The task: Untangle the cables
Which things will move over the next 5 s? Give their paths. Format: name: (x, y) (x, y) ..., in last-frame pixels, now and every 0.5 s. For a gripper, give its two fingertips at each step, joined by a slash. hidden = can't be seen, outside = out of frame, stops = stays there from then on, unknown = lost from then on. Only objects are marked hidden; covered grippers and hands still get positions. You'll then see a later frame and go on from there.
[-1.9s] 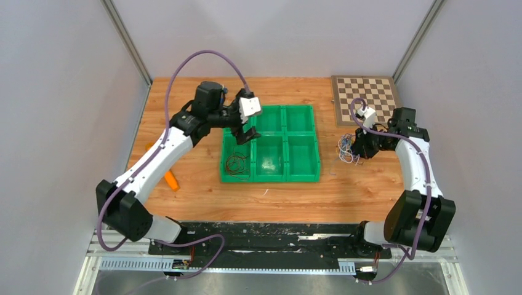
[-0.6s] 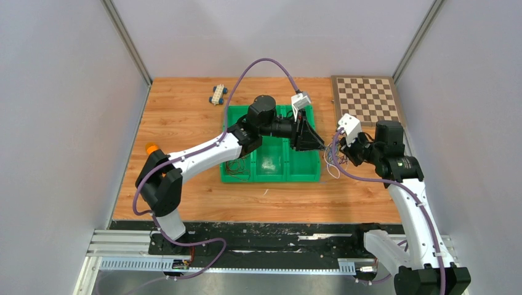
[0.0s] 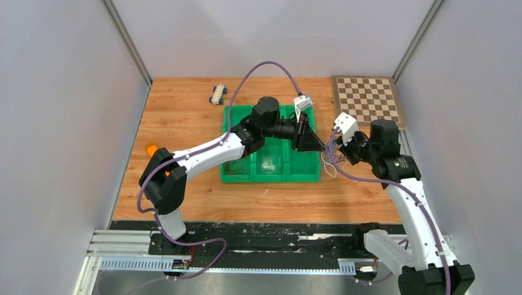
tangled cable bundle: (333, 156) (338, 155) (350, 155) (358, 159) (358, 156) (358, 155) (357, 153) (357, 151) (346, 149) (328, 153) (322, 158)
thin blue cable: (332, 152) (331, 148) (316, 123) (282, 88) (265, 89) (246, 97) (240, 108) (238, 121) (237, 125) (237, 125) hidden
long black cable: (334, 155) (339, 154) (351, 155) (359, 159) (359, 156) (359, 155) (358, 153) (357, 151) (347, 148) (329, 151) (324, 155)
long white cable: (330, 161) (336, 159) (349, 156) (356, 161) (356, 157) (356, 157) (356, 155) (355, 152) (344, 151) (325, 157) (319, 163)
yellow cable: (335, 155) (341, 154) (353, 155) (360, 159) (360, 156) (360, 155) (360, 153) (359, 151) (349, 148) (331, 151) (325, 156)
robot's left gripper: (325, 147)/(326, 149) (321, 145)/(321, 145) (291, 115)/(291, 115) (257, 62)/(257, 62) (242, 69)/(242, 69) (234, 86)/(234, 86) (223, 102)/(223, 102) (238, 119)/(238, 120) (237, 102)/(248, 110) (307, 133)/(309, 141) (312, 139)/(313, 147)
robot's right gripper: (338, 148)/(338, 147) (340, 149)/(341, 148) (364, 156)/(366, 156) (367, 164)/(368, 163) (367, 156)/(367, 156) (366, 159)/(367, 158) (366, 158)/(367, 158) (365, 154)/(366, 154) (352, 146)/(353, 145) (328, 149)/(329, 148) (325, 153)/(326, 151)

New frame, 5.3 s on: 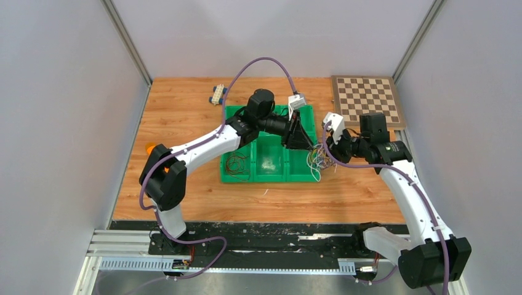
tangled cable bundle: (321, 159) (325, 160) (327, 162) (322, 158) (321, 160) (323, 162) (322, 162) (322, 163) (329, 160) (340, 154) (355, 162)
long black cable: (322, 156) (326, 158) (328, 159) (323, 156) (322, 156) (324, 159) (323, 159) (323, 159) (326, 155) (332, 148) (310, 110)
long white cable: (317, 164) (321, 163) (324, 165) (319, 163) (318, 165) (320, 166) (319, 166) (319, 167) (325, 163) (337, 155) (353, 164)
yellow cable: (323, 157) (328, 159) (329, 160) (325, 156) (324, 157) (325, 160) (324, 160) (324, 160) (330, 158) (343, 153) (358, 162)
robot's left gripper: (313, 146)/(314, 149) (311, 142)/(311, 142) (295, 124)/(295, 126) (308, 142)/(309, 153) (317, 145)/(318, 154) (322, 149)/(323, 157) (320, 146)/(321, 153) (320, 144)/(321, 155) (321, 157)/(321, 160) (304, 136)/(304, 136) (284, 67)/(284, 67)
robot's right gripper: (324, 153)/(325, 152) (328, 158)/(329, 157) (331, 156)/(332, 155) (325, 152)/(326, 151) (323, 152)/(324, 151) (323, 153)/(323, 151) (323, 153)/(324, 152) (323, 153)/(324, 152) (323, 153)/(324, 152) (342, 154)/(343, 153) (356, 166)/(358, 165)

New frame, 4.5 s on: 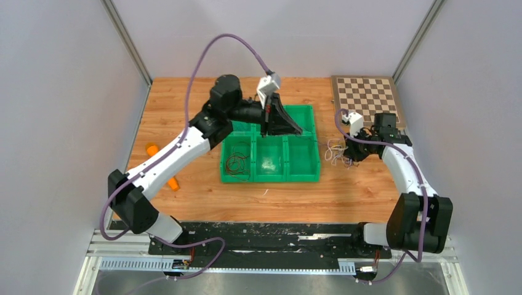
tangled cable bundle: (341, 153) (356, 162) (362, 164) (364, 161) (362, 163) stops
long black cable: (333, 147) (308, 108) (295, 78) (270, 71) (204, 67) (163, 58) (212, 55) (250, 64) (260, 74) (262, 79) (271, 101)
long white cable: (338, 154) (354, 165) (360, 168) stops
yellow cable: (343, 153) (359, 162) stops
robot's left gripper: (303, 133)/(303, 133) (282, 63)/(282, 63) (253, 5)/(253, 5) outside outside outside outside outside outside outside (270, 28)/(270, 28)
robot's right gripper: (344, 155)/(345, 154) (357, 166)/(359, 165) (361, 172)/(364, 171) (366, 168)/(368, 168) stops

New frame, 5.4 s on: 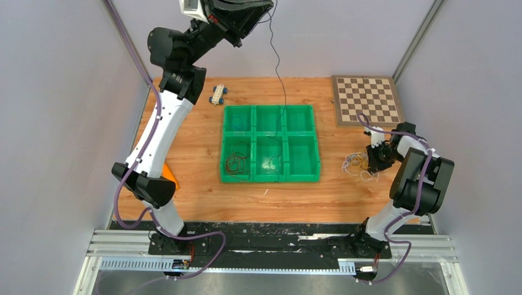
tangled cable bundle: (361, 165) (361, 165) (361, 165) (361, 165) (359, 165) (355, 154) (336, 157) (324, 160) (321, 160) (332, 157) (354, 162)
long black cable: (277, 91) (275, 90) (272, 124) (269, 152) (269, 160) stops
long white cable: (360, 167) (360, 167) (360, 167) (360, 167) (359, 167) (354, 157) (334, 163) (321, 167) (317, 166) (319, 163) (309, 124)
yellow cable: (361, 163) (361, 163) (361, 163) (361, 163) (361, 163) (356, 151) (337, 152) (325, 155) (323, 156) (331, 157) (352, 161)
robot's left gripper: (271, 1)/(271, 1) outside (277, 61)/(277, 61) (274, 132)/(274, 132) (275, 157)/(276, 157) (268, 134)/(273, 152) (311, 141)/(311, 151) (318, 144)/(318, 150) (319, 152)/(319, 152) (307, 147)/(307, 147) (289, 107)/(289, 107)
robot's right gripper: (368, 170)/(370, 169) (368, 170)/(370, 169) (368, 170)/(369, 169) (368, 170)/(369, 169) (368, 170)/(369, 169) (360, 160)/(361, 159) (337, 150)/(338, 149) (328, 153)/(329, 152) (324, 151)/(325, 149) (333, 153)/(334, 152) (361, 157)/(363, 156)

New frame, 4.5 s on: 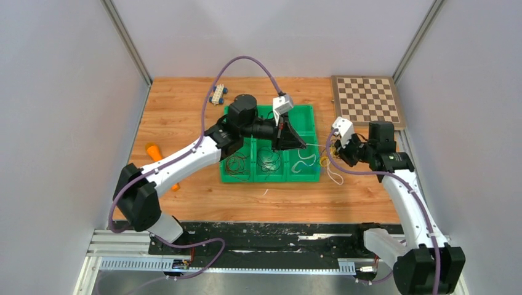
tangled cable bundle: (333, 157) (356, 162) (368, 166) (363, 155) (345, 128) (339, 118) (344, 114) (346, 115) (349, 109) (348, 106) (344, 117)
long white cable: (319, 163) (309, 121) (317, 146) (324, 175) (319, 168) (317, 162) (310, 162) (300, 164) (305, 162) (312, 157) (309, 153)
yellow cable: (331, 157) (354, 161) (365, 164) (360, 152) (339, 123) (334, 111) (339, 109) (342, 111) (345, 105) (343, 102) (338, 114)
robot's left gripper: (306, 145)/(306, 145) (288, 102)/(288, 102) outside (281, 73)/(287, 91) (308, 139)/(306, 161) (325, 143)/(327, 161) (339, 144)/(339, 144) (319, 147)/(319, 147) (322, 153)/(322, 153) (324, 155)/(324, 155) (325, 148)/(325, 148)
robot's right gripper: (335, 153)/(336, 151) (363, 159)/(365, 158) (380, 171)/(383, 170) (371, 150)/(372, 149) (343, 127)/(343, 126) (338, 118)/(339, 117) (345, 115)/(346, 115) (347, 120)/(348, 119) (347, 111)/(348, 110) (348, 103)/(349, 102) (349, 106)/(350, 106)

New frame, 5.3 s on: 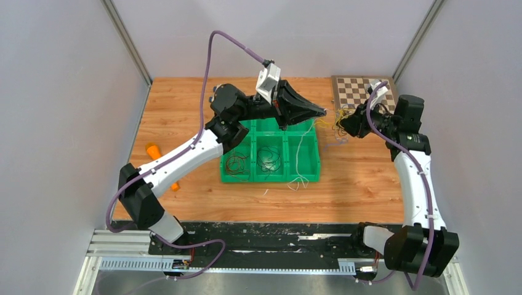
tangled cable bundle: (341, 125) (337, 137) (335, 152) (335, 155) (335, 144) (327, 140) (326, 140) (325, 143) (327, 144) (337, 138) (338, 132)
long white cable: (307, 150) (303, 155) (294, 175) (288, 186) (288, 182) (286, 179) (286, 179) (286, 179) (288, 178) (295, 171) (293, 173)
yellow cable: (334, 122) (333, 134) (332, 149) (335, 153) (334, 142) (324, 139) (323, 142) (320, 145) (318, 146) (326, 130) (328, 120)
robot's left gripper: (326, 112)/(326, 112) (324, 82)/(324, 82) (296, 76)/(296, 94) (288, 106)/(295, 127) (286, 116)/(289, 134) (310, 147)/(309, 157) (315, 143)/(316, 151) (321, 144)/(321, 148) (324, 130)/(324, 130) (310, 99)/(310, 99) (290, 65)/(290, 65)
robot's right gripper: (338, 122)/(341, 121) (341, 147)/(348, 144) (343, 160)/(356, 154) (341, 155)/(344, 154) (346, 133)/(346, 133) (334, 138)/(335, 137) (330, 140)/(331, 139) (329, 138)/(329, 137) (332, 149)/(333, 148) (350, 151)/(351, 151) (368, 166)/(370, 166)

